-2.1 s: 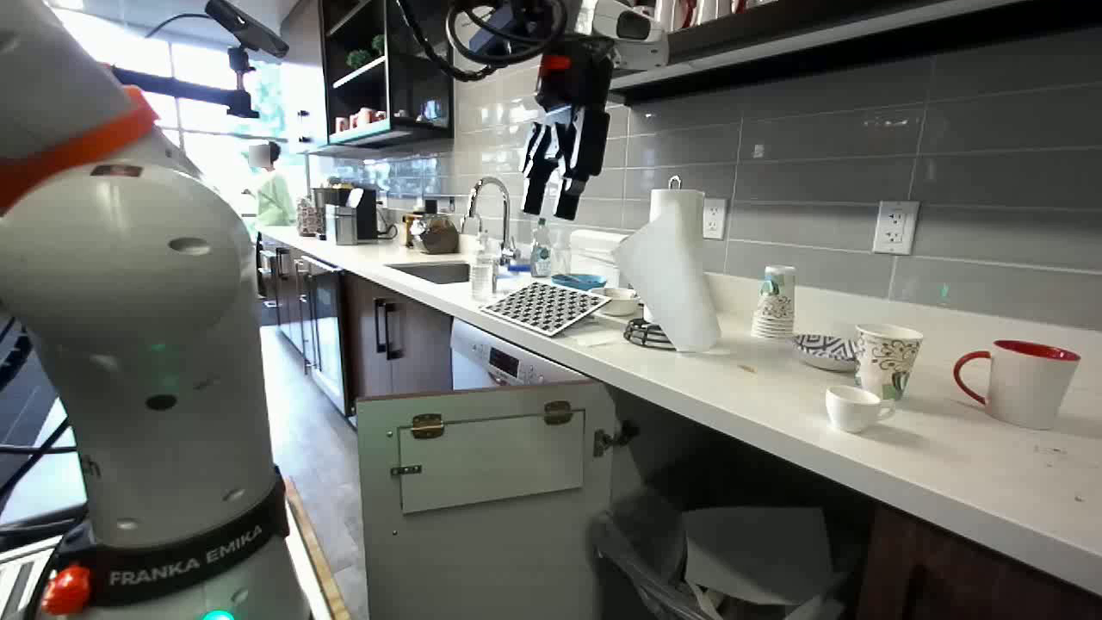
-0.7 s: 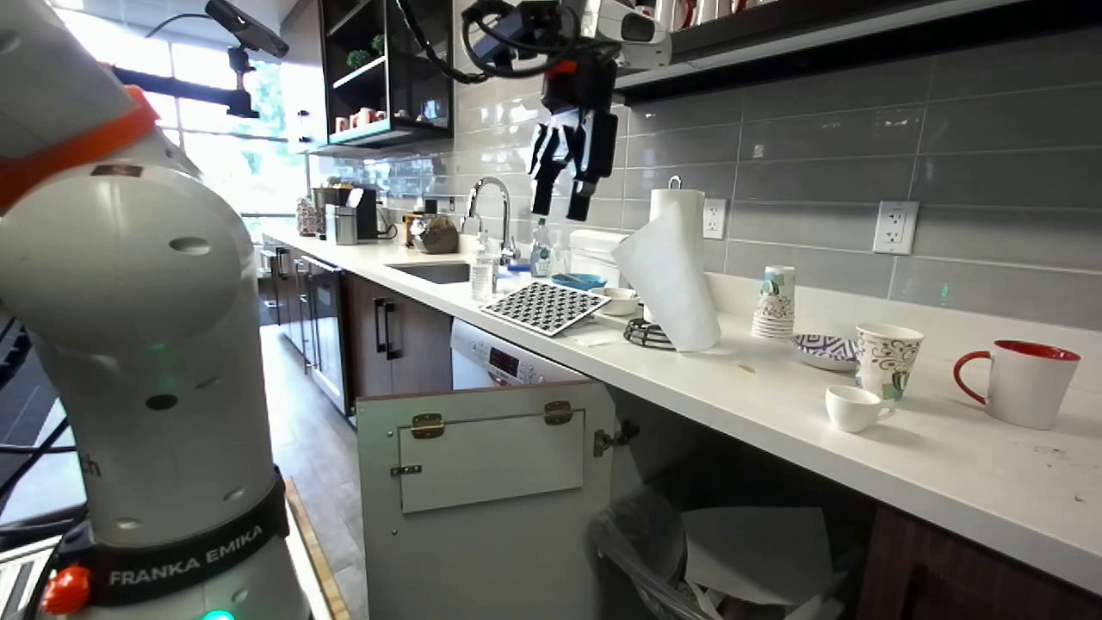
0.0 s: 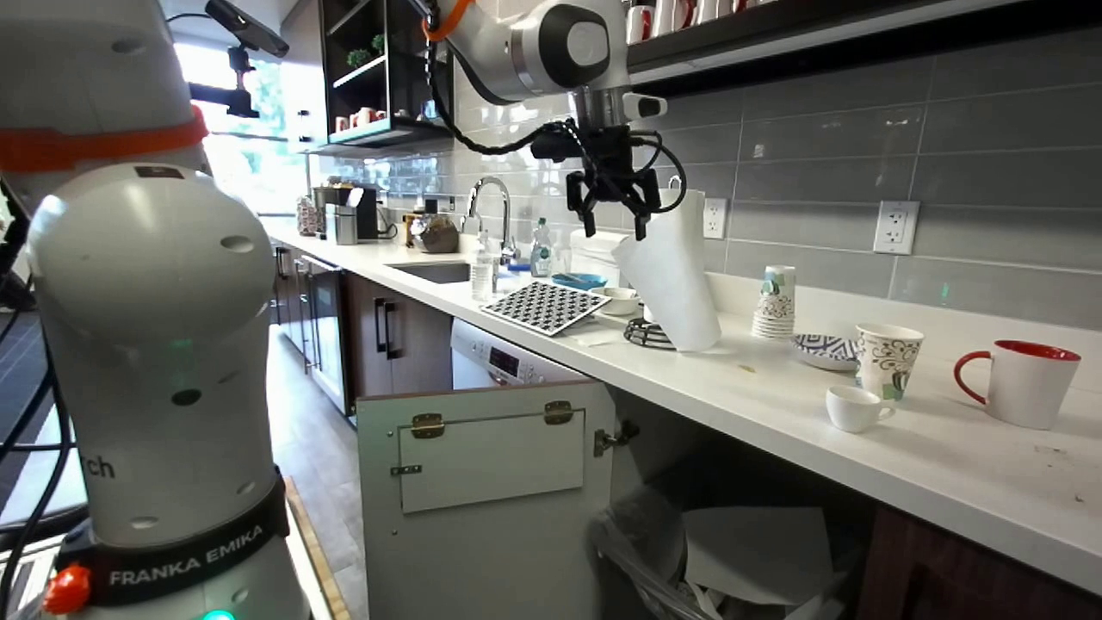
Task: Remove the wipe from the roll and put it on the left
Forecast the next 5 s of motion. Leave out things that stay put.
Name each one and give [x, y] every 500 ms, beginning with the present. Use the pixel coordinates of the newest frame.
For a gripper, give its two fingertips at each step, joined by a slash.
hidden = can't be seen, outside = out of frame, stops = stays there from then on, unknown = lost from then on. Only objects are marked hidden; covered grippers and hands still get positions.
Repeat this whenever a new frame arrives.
white paper towel sheet: [670, 282] [670, 282] [670, 282] [670, 282] [670, 282] [670, 283] [673, 283] [676, 285] [685, 291] [693, 297] [694, 303]
gripper: [640, 239]/[593, 237] [644, 232]/[601, 226] [645, 229]/[602, 223] [650, 221]/[612, 215] [663, 238]/[627, 233] [656, 247]/[635, 243] [660, 248]/[659, 248] [665, 251]/[665, 251] [668, 264]/[668, 264] [676, 278]/[675, 278] [674, 285]/[674, 285]

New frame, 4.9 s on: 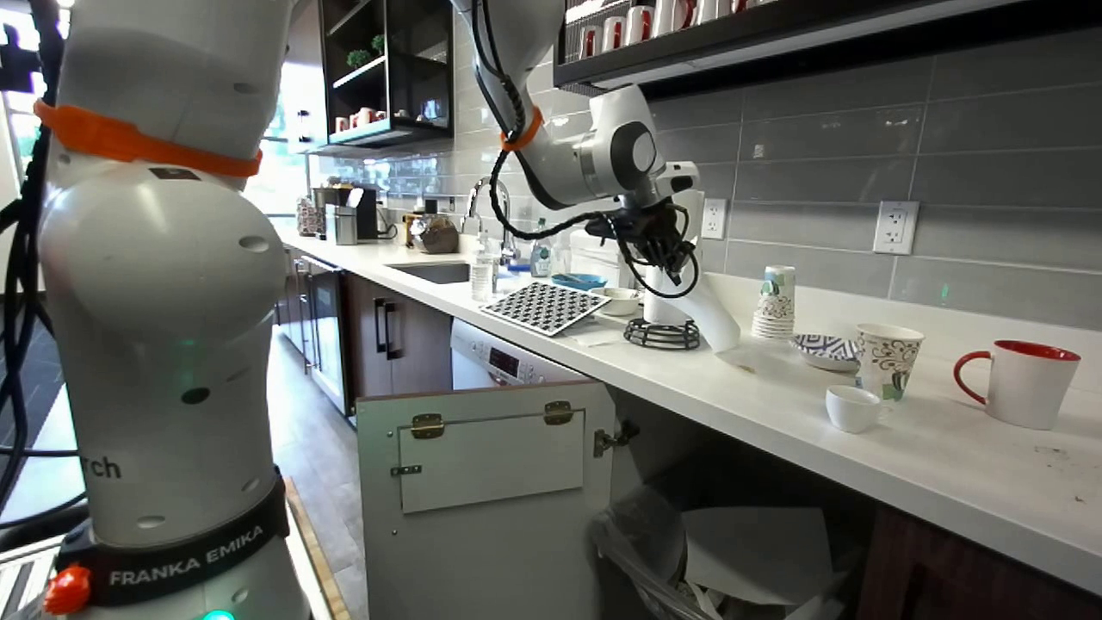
white paper towel sheet: [694, 301] [694, 308] [689, 318] [684, 328] [676, 337] [666, 344] [657, 351] [646, 359] [632, 344] [617, 319] [602, 293]
gripper: [675, 284]/[675, 284] [671, 290]/[671, 290] [663, 307]/[663, 307] [654, 317]/[654, 317] [645, 328]/[645, 328] [637, 333]/[636, 333] [618, 349]/[618, 349] [604, 358]/[604, 358] [586, 333]/[586, 333] [578, 296]/[578, 296] [607, 242]/[606, 242]

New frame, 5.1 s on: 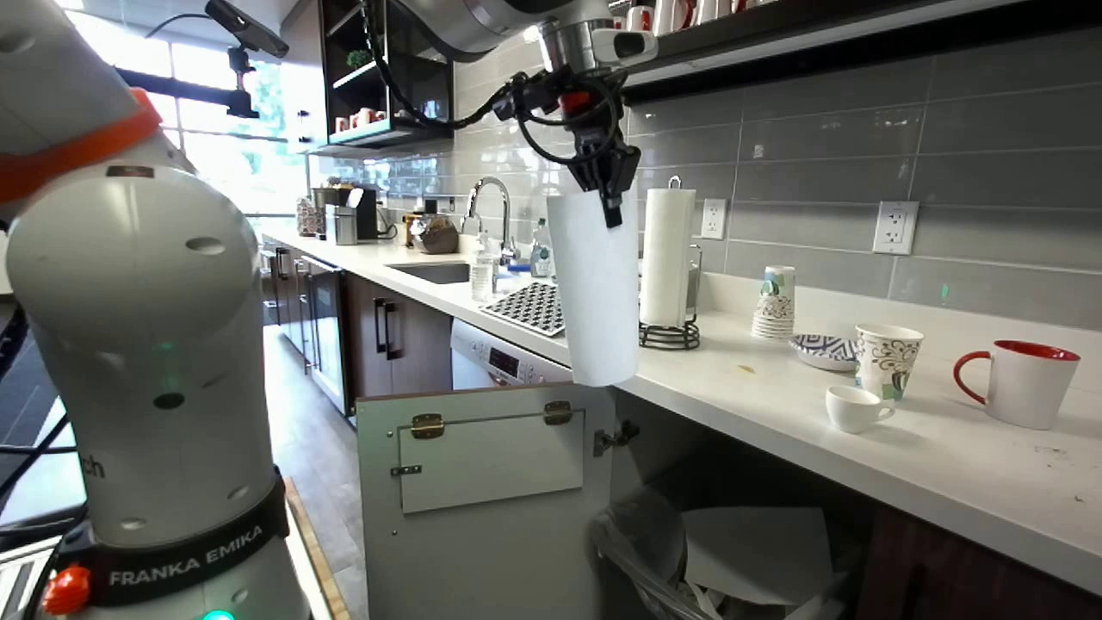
white paper towel sheet: [598, 286] [632, 273] [655, 265] [756, 251] [911, 266] [981, 292] [1002, 301] [1027, 337] [1045, 358] [1063, 376] [1057, 375]
gripper: [615, 228]/[614, 228] [654, 201]/[653, 201] [655, 200]/[655, 200] [771, 160]/[770, 160] [936, 145]/[935, 145] [1014, 196]/[1013, 196] [1018, 190]/[1017, 190] [1053, 237]/[1052, 237] [1071, 280]/[1070, 280] [1097, 291]/[1092, 291] outside/[1066, 286]

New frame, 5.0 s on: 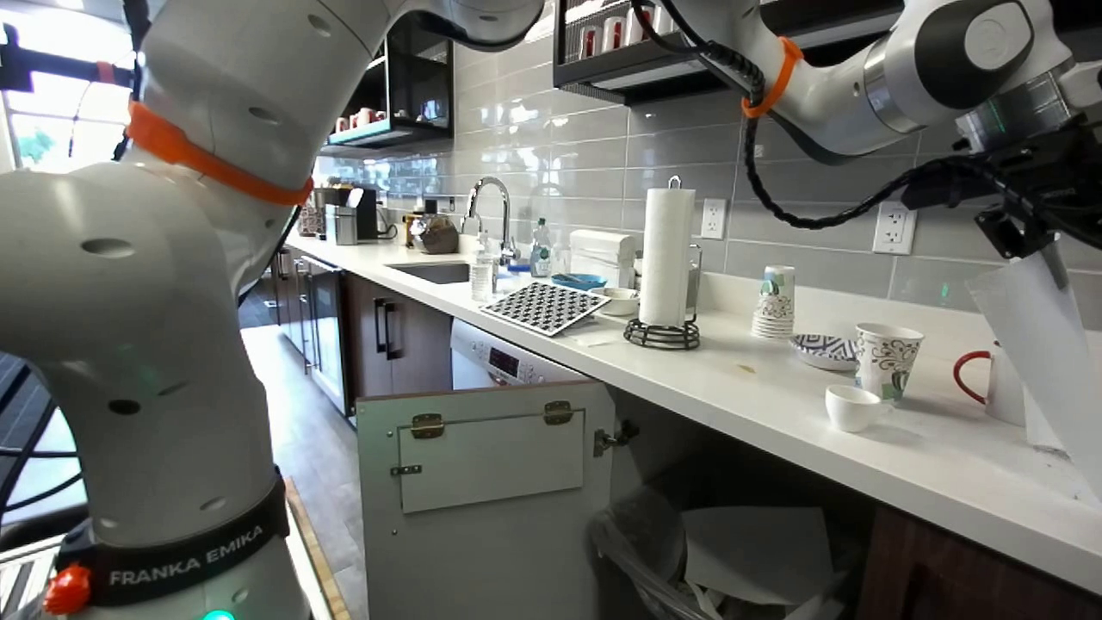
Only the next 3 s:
white paper towel sheet: [1057, 375] [1067, 374] [1060, 423] [1051, 476] [1043, 522] stops
gripper: outside/[1066, 286] outside/[1070, 279] outside/[1098, 255] outside outside/[1090, 187] outside/[1083, 196] outside/[985, 201]

